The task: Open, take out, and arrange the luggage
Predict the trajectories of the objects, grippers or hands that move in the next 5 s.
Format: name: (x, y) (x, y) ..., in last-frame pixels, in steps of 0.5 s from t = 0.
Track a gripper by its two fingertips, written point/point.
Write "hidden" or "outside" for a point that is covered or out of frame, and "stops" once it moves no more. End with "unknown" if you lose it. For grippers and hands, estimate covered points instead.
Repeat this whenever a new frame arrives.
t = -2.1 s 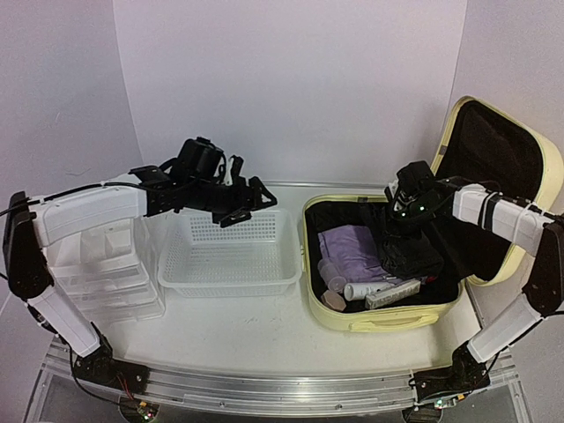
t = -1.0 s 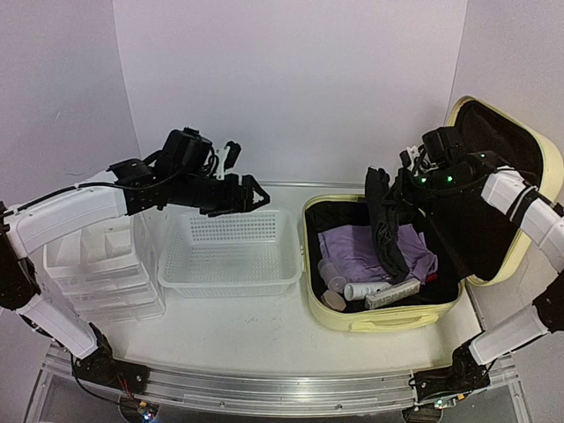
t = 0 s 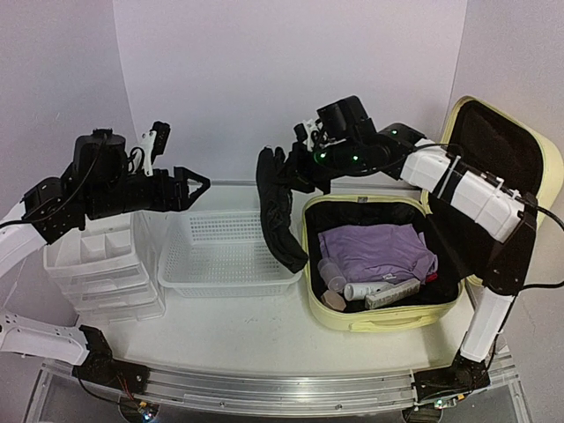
black folded jeans: (278, 209) (262, 207) (270, 221) (270, 234) (257, 247) (244, 253) (236, 255) stops
robot's left gripper: (180, 184)/(208, 183) (171, 186)/(199, 187) (170, 185)/(198, 186) (166, 188)/(194, 190) (156, 189)/(183, 191) (151, 188)/(178, 189) (160, 197)/(188, 198) (200, 218)/(231, 221) (221, 226)/(252, 226) (221, 224)/(252, 226) (218, 222)/(249, 225)
robot's right gripper: (274, 179)/(277, 181) (260, 180)/(263, 181) (270, 200)/(273, 201) (266, 213)/(269, 213) (245, 229)/(248, 229) (198, 253)/(223, 254) (218, 235)/(250, 235) (337, 248)/(373, 238) (330, 253)/(344, 250) (322, 256)/(334, 254) (314, 257)/(334, 256)

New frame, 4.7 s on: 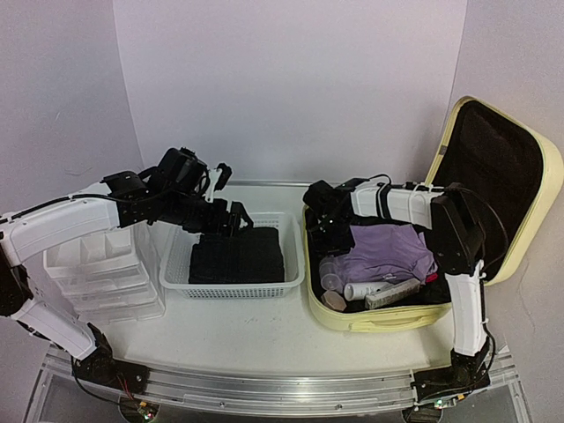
clear plastic bottle: (330, 275) (330, 276) (331, 276) (333, 280) (335, 289) stops
robot's left gripper: (220, 223)/(251, 226) (220, 226)/(251, 228) (223, 220)/(253, 220) (224, 216)/(253, 214) (224, 216)/(253, 213) (224, 216)/(253, 212) (222, 212)/(251, 208) (217, 212)/(246, 208) stops
robot's right gripper: (320, 257)/(334, 256) (313, 258)/(333, 258) (318, 276)/(335, 275) (327, 259)/(343, 258) (322, 292)/(344, 289) (321, 277)/(346, 272) (326, 268)/(339, 264) (323, 256)/(337, 253) (321, 260)/(334, 257) (328, 259)/(331, 258) (329, 246)/(329, 246)

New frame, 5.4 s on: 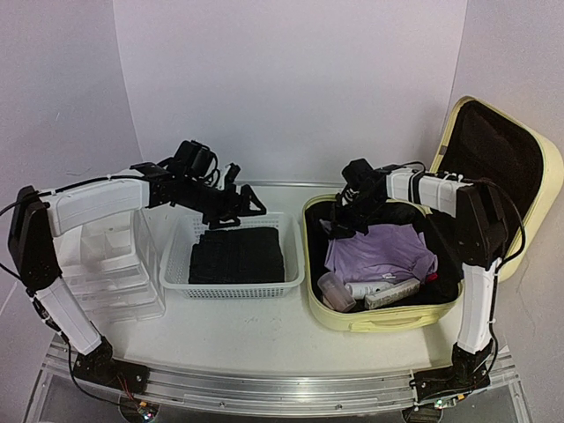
purple shirt: (380, 252) (381, 250) (382, 249) (383, 249) (383, 249) (382, 250) (371, 246) (320, 234) (272, 233) (258, 245) (238, 254)
robot's left gripper: (241, 223)/(266, 212) (305, 229)/(329, 224) (321, 231)/(343, 224) (338, 237)/(359, 233) (340, 242)/(354, 240) (347, 237)/(348, 237) (342, 232)/(343, 232) (306, 188)/(307, 188) (234, 219)/(235, 219) (204, 235)/(205, 236) (191, 248)/(192, 249)
robot's right gripper: (331, 238)/(331, 238) (340, 224)/(340, 224) (342, 222)/(342, 222) (345, 218)/(345, 218) (345, 220)/(345, 220) (343, 214)/(350, 221) (390, 162)/(410, 185) (393, 171)/(415, 193) (392, 172)/(414, 194) (392, 175)/(414, 197) (392, 179)/(414, 201)

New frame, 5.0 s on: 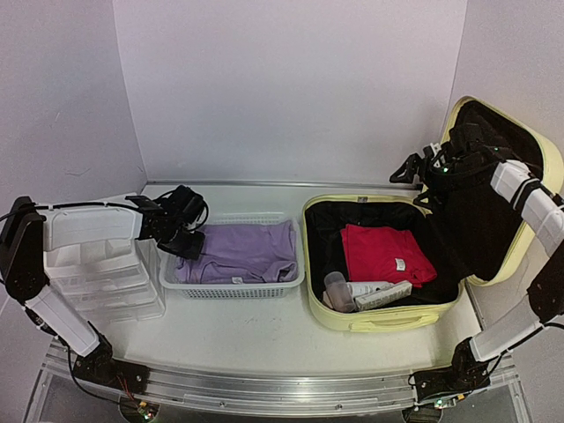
robot's left gripper: (189, 248)/(191, 248) (175, 240)/(193, 246) (188, 217)/(215, 223) (220, 224)/(246, 228) (221, 233)/(246, 237) (222, 233)/(247, 237) (223, 234)/(248, 237) (224, 234)/(248, 238) (224, 235)/(249, 238) (224, 233)/(249, 237) (243, 232)/(266, 231)
robot's right gripper: (392, 179)/(414, 201) (390, 184)/(412, 205) (375, 226)/(404, 235) (348, 258)/(374, 257) (342, 260)/(358, 261) (352, 257)/(353, 257) (347, 253)/(355, 254) (344, 250)/(353, 251) (344, 249)/(355, 251) (351, 251)/(351, 251) (357, 241)/(357, 241)

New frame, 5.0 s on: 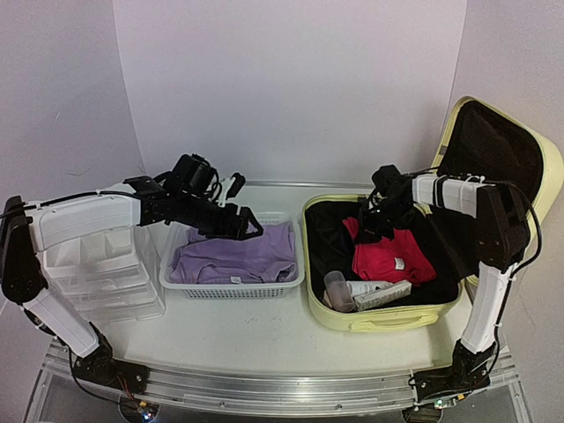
red shirt: (389, 255) (390, 255) (390, 255) (391, 255) (389, 255) (365, 247) (304, 236) (254, 245) (240, 251) (231, 253) (230, 253)
robot's left gripper: (239, 232)/(262, 233) (336, 240)/(360, 241) (345, 248)/(369, 246) (354, 254)/(372, 251) (362, 254)/(364, 254) (357, 232)/(358, 232) (274, 210)/(275, 211) (220, 223)/(221, 223) (203, 243)/(205, 243) (175, 252)/(197, 257) (191, 218)/(209, 220)
robot's right gripper: (357, 242)/(357, 243) (359, 236)/(360, 236) (360, 237)/(360, 237) (360, 237)/(360, 237) (360, 235)/(362, 238) (386, 182)/(403, 202) (390, 188)/(409, 207) (388, 192)/(407, 212) (389, 193)/(408, 212) (388, 198)/(408, 217) (380, 220)/(405, 233)

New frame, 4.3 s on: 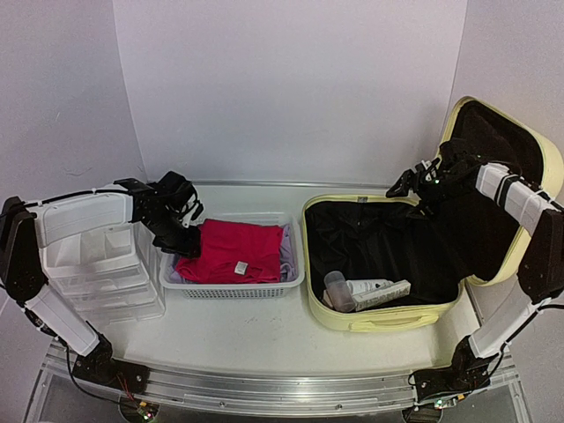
purple shirt: (234, 256) (234, 256) (234, 256) (234, 256) (234, 256) (234, 254) (231, 234) (223, 199) (221, 189) stops
red shirt: (232, 253) (231, 253) (229, 253) (229, 253) (229, 253) (229, 251) (225, 232) (218, 198) (216, 189) stops
white perforated basket: (233, 256) (233, 256) (233, 256) (233, 256) (233, 256) (232, 254) (226, 238) (220, 203) (219, 194) stops
robot's left gripper: (186, 252)/(198, 255) (177, 214)/(199, 216) (189, 268)/(203, 269) (194, 235)/(218, 237) (239, 244)/(258, 264) (233, 280)/(235, 294) (229, 263)/(229, 267) (222, 214)/(222, 218) (204, 157)/(222, 179) (128, 196)/(154, 193) (123, 227)/(139, 226)
robot's right gripper: (388, 195)/(407, 215) (383, 216)/(407, 230) (371, 227)/(397, 236) (382, 224)/(411, 229) (383, 229)/(412, 233) (383, 239)/(412, 242) (383, 239)/(412, 242) (383, 238)/(412, 241) (383, 238)/(411, 241) (371, 241)/(398, 245) (371, 238)/(398, 242)

